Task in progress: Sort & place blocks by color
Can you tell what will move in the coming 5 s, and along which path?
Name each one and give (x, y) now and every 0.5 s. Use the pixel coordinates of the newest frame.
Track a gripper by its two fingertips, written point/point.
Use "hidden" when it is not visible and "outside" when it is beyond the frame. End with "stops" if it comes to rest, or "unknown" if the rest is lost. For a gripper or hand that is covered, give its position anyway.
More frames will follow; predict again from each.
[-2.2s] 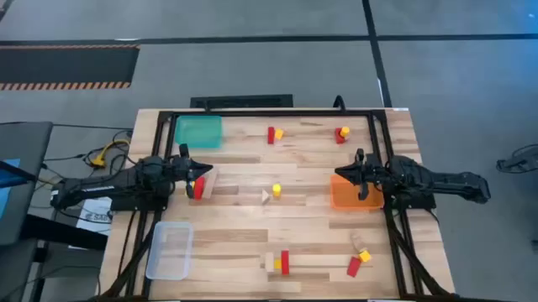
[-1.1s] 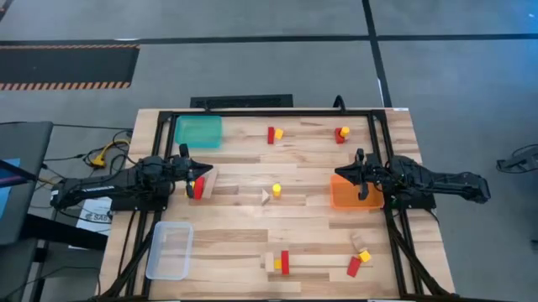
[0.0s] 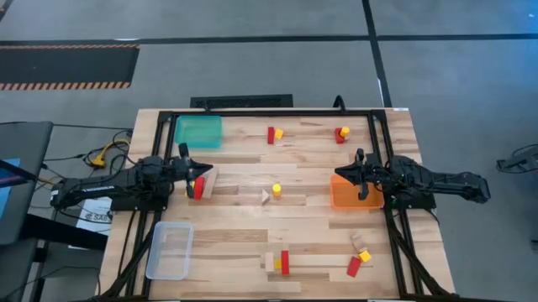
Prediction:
long wooden block: (209, 184) (209, 184) (209, 184) (209, 184) (209, 184) (209, 184) (211, 178) (214, 160) (206, 138) (200, 125) (201, 129)
robot's left gripper: (213, 167)/(213, 167) (198, 141)/(198, 141) (201, 141)/(201, 141) (222, 149)/(223, 150) (211, 157)/(222, 167) (209, 170)/(222, 180) (211, 176)/(221, 183) (227, 157)/(230, 159) (209, 118)/(213, 121) (210, 123)/(210, 128) (209, 125)/(208, 133)
robot's right gripper: (335, 172)/(335, 170) (339, 158)/(339, 156) (334, 149)/(335, 147) (307, 157)/(308, 155) (303, 161)/(307, 151) (303, 168)/(308, 155) stops

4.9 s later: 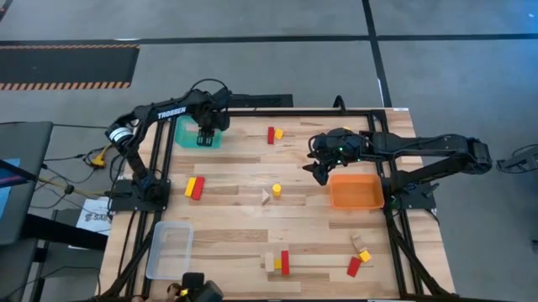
yellow cylinder: (345, 132) (345, 132) (345, 132) (345, 132) hidden hidden (345, 132) (345, 132) (345, 132) hidden (354, 187)
robot's left gripper: (209, 126)/(208, 133) (208, 120)/(209, 133) (235, 139)/(235, 151) (241, 172)/(241, 185) (247, 169)/(247, 182) (248, 168)/(249, 180) (247, 168)/(248, 180) (246, 168)/(248, 180) (245, 168)/(246, 181) (235, 162)/(237, 175) (237, 161)/(239, 174)
robot's right gripper: (302, 168)/(307, 156) (302, 168)/(307, 156) (302, 168)/(307, 156) (303, 167)/(307, 155) (323, 143)/(333, 134) (339, 129)/(352, 126) (340, 132)/(352, 128) (339, 133)/(346, 131) (341, 124)/(346, 122) (345, 157)/(350, 155) (358, 184)/(364, 183)

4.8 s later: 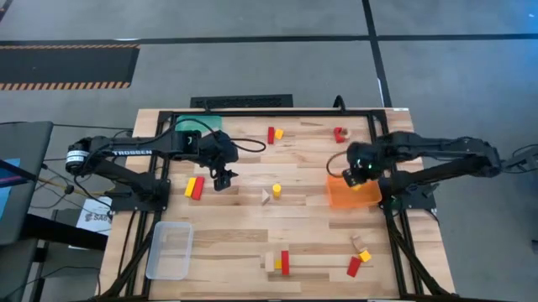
yellow cylinder: (358, 185) (347, 189) stops
long red block: (285, 262) (285, 262) (285, 262) (285, 262) (285, 262) (285, 262) (285, 262) (286, 262) (287, 263) (303, 266) (308, 267)
robot's left gripper: (236, 162)/(237, 175) (238, 162)/(240, 174) (236, 164)/(238, 177) (232, 169)/(234, 181) (229, 188)/(228, 201) (247, 220)/(251, 230) (257, 250)/(269, 254) (263, 254)/(275, 259) (264, 255)/(277, 259) (267, 252)/(279, 258) (273, 243)/(283, 251)
robot's right gripper: (357, 181)/(362, 179) (347, 184)/(355, 181) (344, 181)/(355, 177) (331, 186)/(339, 178) (328, 195)/(337, 188) (342, 222)/(346, 210) (350, 233)/(351, 218) stops

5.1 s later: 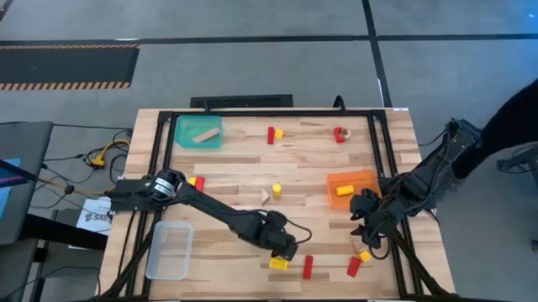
robot's left gripper: (274, 238)/(285, 245) (277, 239)/(289, 245) (276, 239)/(285, 245) (275, 198)/(278, 202) (217, 132)/(221, 137) (196, 118)/(200, 121) (194, 118)/(200, 123) (197, 112)/(209, 120) (244, 139)/(245, 152) (254, 148)/(254, 161) (268, 157)/(268, 166)
robot's right gripper: (352, 235)/(352, 220) (351, 235)/(352, 220) (352, 234)/(352, 220) (347, 229)/(348, 215) (309, 180)/(316, 172) (302, 161)/(309, 156) (306, 166)/(312, 158) (311, 168)/(319, 159) (312, 162)/(320, 155) (317, 182)/(325, 174) (331, 201)/(340, 193)

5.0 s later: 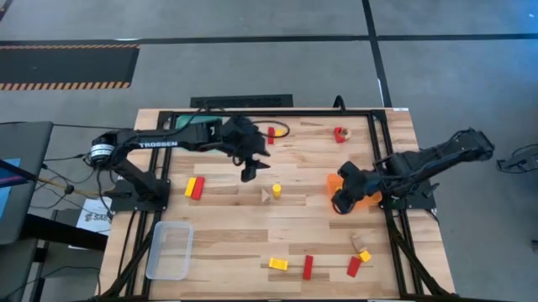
yellow cube: (364, 256) (364, 256) (364, 256) (364, 256) hidden hidden hidden hidden hidden (351, 200) (358, 195)
robot's left gripper: (268, 157)/(268, 166) (251, 168)/(252, 175) (251, 170)/(252, 178) (251, 171)/(252, 178) (252, 170)/(253, 177) (253, 167)/(254, 175) (251, 167)/(252, 174) (250, 167)/(251, 174) (250, 165)/(251, 171) (250, 148)/(252, 155) (247, 153)/(248, 159)
robot's right gripper: (331, 201)/(340, 193) (343, 220)/(354, 215) (352, 241)/(365, 234) (360, 256)/(374, 251) (358, 263)/(372, 258) (360, 262)/(374, 256) (360, 263)/(371, 254) (365, 256)/(370, 251) (370, 251)/(374, 248) (350, 199)/(355, 196) (353, 182)/(359, 179)

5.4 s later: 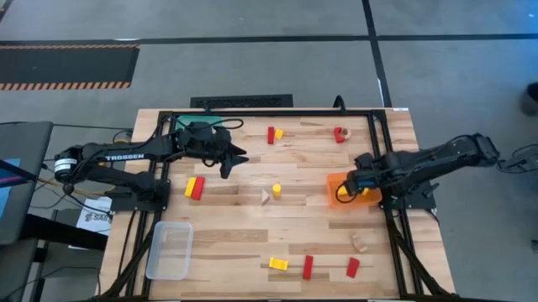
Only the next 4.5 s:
red arch block: (339, 135) (339, 135) (339, 135) (339, 135) (339, 135) (339, 135) (339, 135) (338, 134) (327, 126) (298, 122)
robot's left gripper: (247, 153)/(248, 159) (254, 177)/(253, 186) (256, 146)/(261, 158) (255, 147)/(261, 156) (242, 142)/(247, 152) (226, 129)/(232, 139) (227, 123)/(233, 133) (227, 125)/(233, 135) (231, 128)/(235, 138) (251, 123)/(252, 129)
robot's right gripper: (356, 183)/(369, 178) (343, 172)/(357, 166) (337, 147)/(352, 142) (328, 136)/(341, 129) (328, 133)/(342, 127) (342, 129)/(357, 126) (330, 134)/(345, 132) (330, 140)/(340, 138) (323, 126)/(324, 126) (289, 130)/(289, 129)

